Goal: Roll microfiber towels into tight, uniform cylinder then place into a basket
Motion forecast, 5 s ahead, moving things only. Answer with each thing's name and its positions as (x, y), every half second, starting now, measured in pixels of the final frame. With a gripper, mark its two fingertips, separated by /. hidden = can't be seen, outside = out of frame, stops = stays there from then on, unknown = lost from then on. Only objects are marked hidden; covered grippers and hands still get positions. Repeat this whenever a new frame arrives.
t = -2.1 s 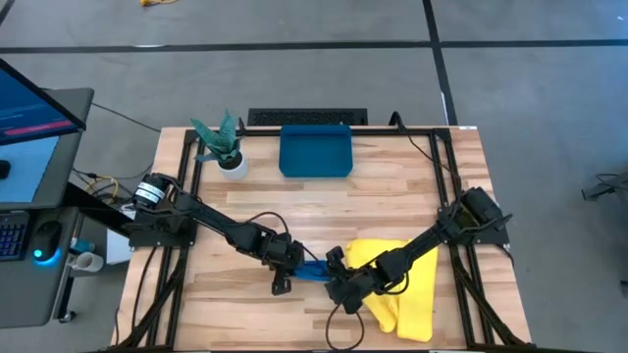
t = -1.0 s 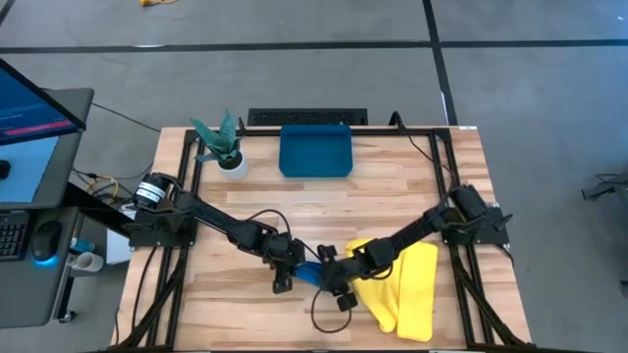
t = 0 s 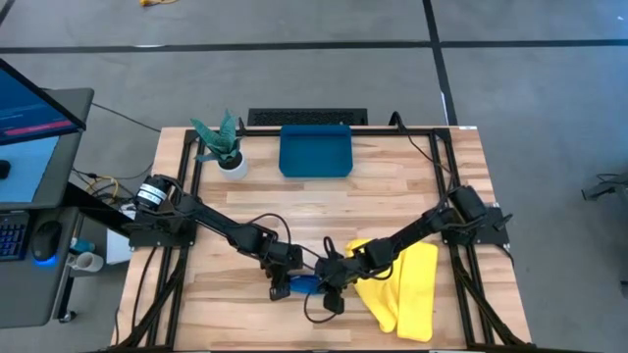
blue microfiber towel: (306, 284) (306, 284) (304, 280) (305, 278) (301, 274) (300, 271) (302, 270) stops
robot's left gripper: (284, 288)/(284, 290) (282, 289)/(282, 291) (282, 289)/(282, 291) (284, 285)/(284, 292) (284, 277)/(284, 284) (285, 283)/(284, 290) (294, 282)/(292, 290) (299, 274)/(297, 281) (296, 270)/(295, 277) (291, 263)/(292, 270) (289, 266)/(290, 273)
robot's right gripper: (319, 294)/(319, 293) (316, 288)/(316, 287) (314, 276)/(314, 275) (317, 272)/(318, 271) (317, 270)/(318, 269) (318, 268)/(318, 267) (318, 268)/(319, 267) (318, 269)/(319, 268) (318, 270)/(319, 269) (318, 270)/(319, 269) (316, 274)/(319, 268)

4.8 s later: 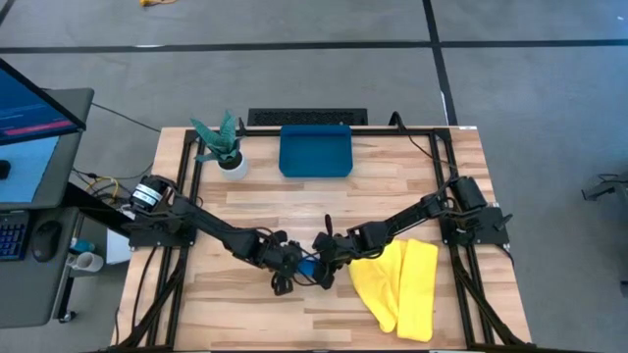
robot's left gripper: (289, 266)/(290, 273) (288, 267)/(290, 273) (289, 267)/(291, 273) (291, 265)/(293, 271) (295, 264)/(297, 270) (298, 263)/(300, 269) stops
robot's right gripper: (317, 272)/(320, 268) (322, 271)/(325, 262) (324, 295)/(321, 283) (319, 286)/(315, 274) (314, 281)/(310, 270) (317, 275)/(314, 264) (321, 271)/(319, 259) (321, 274)/(319, 261) (307, 271)/(306, 258) (310, 268)/(309, 256) (310, 268)/(309, 252)

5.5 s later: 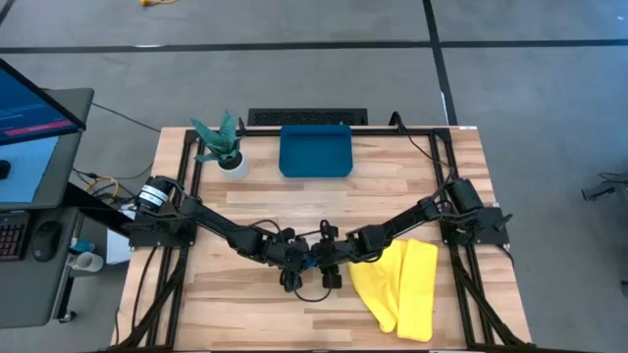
blue microfiber towel: (309, 262) (307, 262) (305, 263) (307, 255) (303, 218) (307, 163) (310, 126) (308, 129) (311, 136) (314, 139) (316, 140)
robot's left gripper: (303, 264)/(304, 270) (303, 264)/(304, 271) (278, 263)/(279, 269) (269, 266)/(269, 267) (270, 254)/(270, 254) (272, 249)/(272, 249) (280, 240)/(280, 240) (285, 222)/(285, 222) stops
robot's right gripper: (314, 265)/(314, 254) (314, 263)/(314, 260) (315, 263)/(315, 260) (318, 259)/(318, 256) (313, 224)/(314, 222) (312, 160)/(312, 158) (323, 124)/(324, 122) (314, 131)/(314, 129) (317, 141)/(317, 139) (322, 142)/(323, 140) (321, 145)/(322, 138)

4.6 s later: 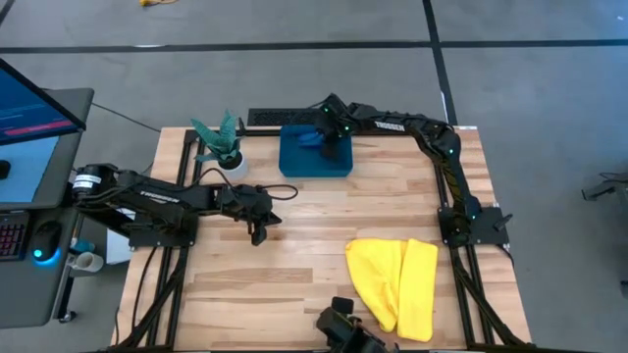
robot's left gripper: (282, 221)/(282, 221) (282, 221)/(282, 221) (282, 221)/(282, 221) (284, 219)/(284, 220) (285, 217)/(285, 219) (295, 214)/(295, 222) (322, 222)/(323, 230) (345, 239)/(345, 248) (349, 241)/(349, 250) (349, 243)/(350, 250) (351, 248)/(351, 252)
robot's right gripper: (322, 142)/(322, 139) (321, 144)/(323, 136) (324, 142)/(326, 131) (338, 157)/(339, 150) (355, 189)/(356, 184) (362, 200)/(363, 195) (364, 204)/(366, 199) (372, 212)/(374, 207) stops

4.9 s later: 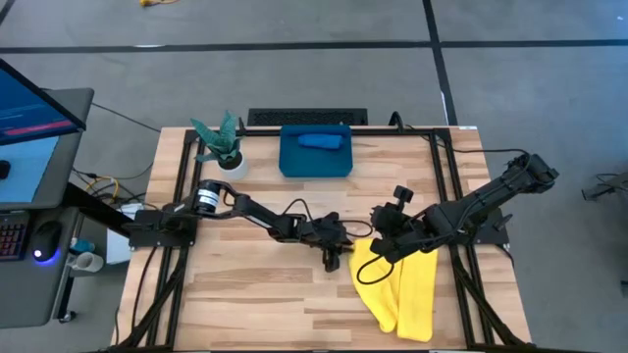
yellow microfiber towel: (395, 283) (391, 283) (376, 279) (356, 272) (337, 267) (323, 265) (322, 265) stops
robot's left gripper: (351, 247)/(352, 252) (346, 252)/(346, 253) (330, 254)/(330, 254) (302, 249)/(302, 249) (283, 255)/(283, 255) (271, 247)/(271, 247) stops
robot's right gripper: (371, 214)/(373, 209) (371, 219)/(373, 214) (370, 222)/(371, 217) (368, 223)/(370, 218) (370, 227)/(372, 222) (366, 234)/(368, 229) (345, 227)/(346, 222) (343, 216)/(344, 208) (345, 223)/(347, 211) (345, 227)/(347, 219) (347, 232)/(347, 231)

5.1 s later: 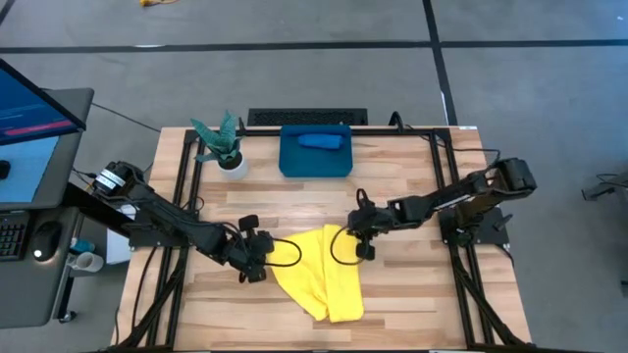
yellow microfiber towel: (319, 270) (315, 271) (309, 263) (305, 249) (304, 234) (302, 233) (298, 250) (296, 254) (292, 280) (292, 295) (302, 278)
robot's left gripper: (272, 248)/(272, 248) (270, 242)/(270, 242) (261, 236)/(261, 236) (249, 221)/(249, 221) (247, 216)/(247, 216) (242, 228)/(242, 228) (238, 231)/(238, 231) (233, 241)/(233, 241) (226, 267)/(226, 267) (221, 288)/(221, 288) (243, 237)/(243, 237)
robot's right gripper: (347, 235)/(347, 234) (348, 245)/(348, 245) (352, 246)/(352, 246) (352, 235)/(352, 235) (356, 222)/(356, 222) (362, 232)/(362, 232) (364, 231)/(364, 231) (370, 250)/(370, 250) (369, 285)/(369, 285) (377, 297)/(377, 296) (369, 248)/(369, 248)

